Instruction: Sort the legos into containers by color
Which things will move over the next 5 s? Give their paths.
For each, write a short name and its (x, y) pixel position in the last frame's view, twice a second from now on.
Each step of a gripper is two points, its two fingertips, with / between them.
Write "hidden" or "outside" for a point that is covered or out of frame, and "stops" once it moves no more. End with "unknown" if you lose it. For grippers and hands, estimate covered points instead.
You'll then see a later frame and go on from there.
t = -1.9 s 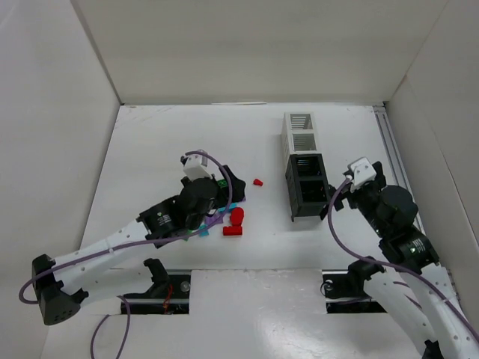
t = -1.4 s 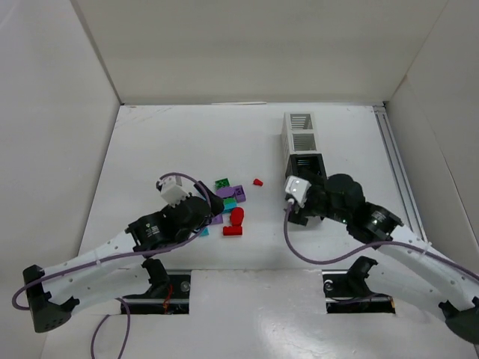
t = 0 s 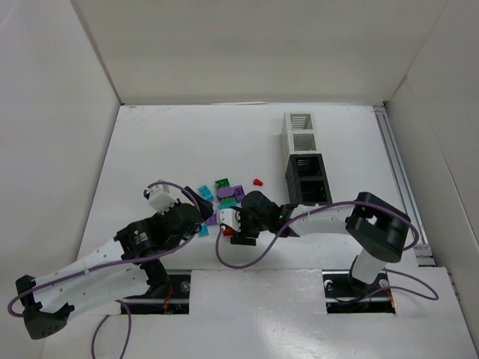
long red brick: (233, 231) (229, 230) (268, 158) (309, 105) hidden hidden hidden hidden hidden hidden hidden
robot's left gripper: (188, 220)/(210, 203) (188, 220)/(210, 204) (199, 211)/(223, 200) (212, 207)/(239, 205) (216, 204)/(243, 205) (221, 205)/(247, 210) (224, 207)/(247, 211) (221, 213)/(246, 216) (229, 218)/(253, 221) (220, 227)/(245, 229) (223, 227)/(247, 230)
robot's right gripper: (236, 241)/(235, 223) (233, 232)/(232, 225) (292, 143)/(296, 137) (310, 118)/(314, 113) (299, 129)/(311, 112) (307, 145)/(322, 123) (314, 147)/(331, 126) (313, 150)/(330, 128) stops

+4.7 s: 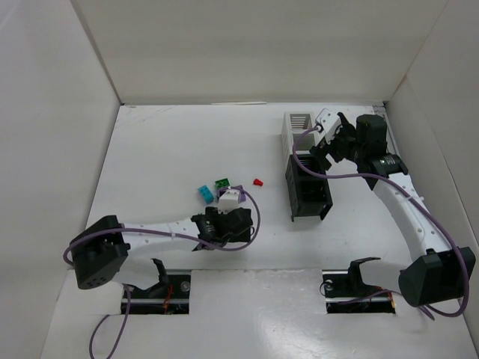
robot's left gripper: (221, 228)/(245, 231) (221, 221)/(245, 223) (231, 220)/(246, 222) (253, 201)/(264, 203) (285, 106)/(296, 108) (289, 106)/(298, 108) (295, 116)/(307, 120) (286, 95)/(312, 102) (202, 165)/(228, 159) (193, 208)/(215, 195) (191, 213)/(213, 198)
robot's right gripper: (313, 153)/(329, 132) (313, 153)/(330, 132) (313, 153)/(330, 132) (328, 159)/(351, 140) (343, 169)/(371, 155) (344, 173)/(372, 159) (340, 173)/(367, 160) (333, 175)/(358, 158) (271, 177)/(278, 154) (259, 184)/(262, 166) (257, 183)/(261, 172)

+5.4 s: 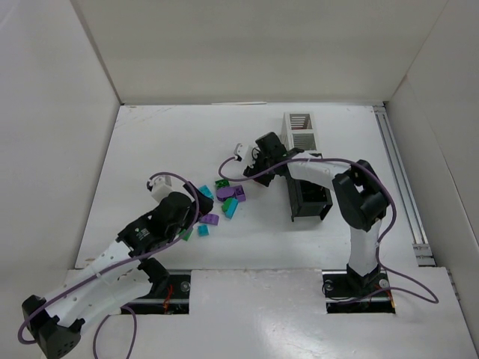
small red brick: (257, 182) hidden hidden hidden (298, 127) (298, 127) (298, 127) (298, 127) (298, 127) hidden hidden
long teal brick: (206, 194) (206, 194) (206, 194) hidden hidden hidden (210, 193) (221, 184) (287, 124) hidden (303, 148)
robot's left gripper: (190, 215)/(211, 200) (189, 216)/(210, 201) (191, 216)/(213, 201) (190, 209)/(213, 193) (194, 206)/(217, 190) (191, 206)/(212, 190) (200, 197)/(209, 191) (210, 181)/(217, 177) (285, 130)/(293, 130) (306, 126)/(314, 128) (297, 131)/(317, 136)
robot's right gripper: (258, 181)/(262, 169) (258, 181)/(260, 176) (289, 121)/(291, 118) (297, 125)/(306, 115) (308, 141)/(328, 120) (327, 169)/(352, 150) (328, 175)/(353, 157) (333, 176)/(358, 159) (347, 175)/(377, 162) (343, 177)/(372, 163) (343, 177)/(372, 163)

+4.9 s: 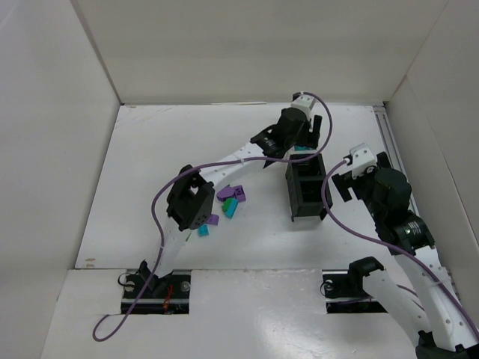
small teal brick: (203, 230) (203, 230) (203, 230) hidden hidden hidden (225, 206) hidden hidden (307, 147) (307, 147)
robot's left gripper: (299, 130)/(318, 135) (232, 151)/(261, 148) (189, 213)/(211, 197) (175, 220)/(194, 199) (171, 221)/(189, 200) (169, 222)/(187, 201) (182, 212)/(204, 196) (208, 202)/(234, 196) (209, 200)/(235, 195) (200, 203)/(225, 195) (195, 209)/(219, 200)
robot's right gripper: (343, 177)/(372, 163) (302, 191)/(318, 167) (239, 238)/(245, 212) (203, 254)/(208, 230) (198, 242)/(210, 223) (202, 234)/(210, 224) (245, 183)/(253, 173) (301, 136)/(310, 128) (296, 145)/(312, 128) (250, 210)/(255, 183) (231, 228)/(237, 205)

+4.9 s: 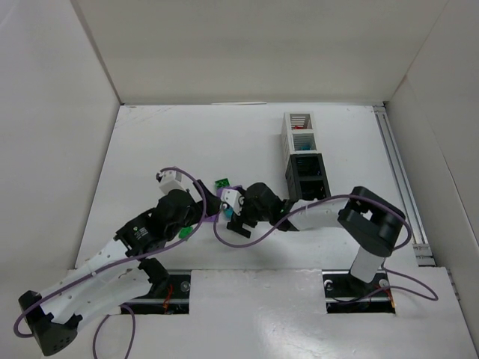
long teal brick: (231, 208) hidden (225, 205) (231, 198) (232, 196) (231, 197) (238, 192) (288, 141) (303, 133) (304, 137) (301, 146)
green brick: hidden (222, 208) (221, 207) (226, 196) (226, 197) (226, 200) (227, 202) (224, 205) (226, 201) (228, 194) hidden
robot's left gripper: (195, 209)/(219, 200) (191, 207)/(215, 196) (191, 207)/(215, 196) (197, 208)/(221, 199) (213, 199)/(233, 198) (221, 201)/(232, 202) (224, 201)/(230, 201) (220, 207)/(226, 207) (220, 197)/(227, 196) (221, 191)/(228, 190) (241, 174)/(249, 173)
robot's right gripper: (233, 229)/(239, 206) (224, 224)/(230, 202) (228, 215)/(231, 206) (237, 208)/(239, 203) (235, 202)/(236, 196) (234, 208)/(235, 202) (237, 204)/(238, 198) (293, 146)/(296, 141) (310, 148)/(313, 143) (311, 149)/(316, 139) (327, 146)/(346, 125)

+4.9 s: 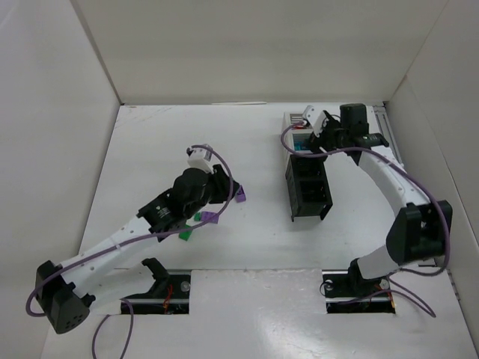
square green brick: (186, 232) (186, 232) (186, 232) (186, 232) (186, 232) (187, 231) (189, 230) (191, 230) (192, 231) (202, 230) (205, 230)
robot's left gripper: (229, 184)/(237, 183) (288, 150)/(296, 151) (306, 158)/(316, 160) (277, 165)/(304, 170) (192, 221)/(212, 201) (168, 237)/(178, 213) (178, 233)/(188, 218) (186, 235)/(196, 219) (187, 234)/(196, 223) (197, 222)/(202, 217) (194, 226)/(205, 217)
robot's right gripper: (312, 150)/(323, 132) (368, 158)/(400, 145) (366, 166)/(398, 154) (354, 168)/(382, 152) (329, 175)/(351, 154) (325, 176)/(345, 154) (327, 175)/(347, 154) (328, 175)/(348, 154) stops

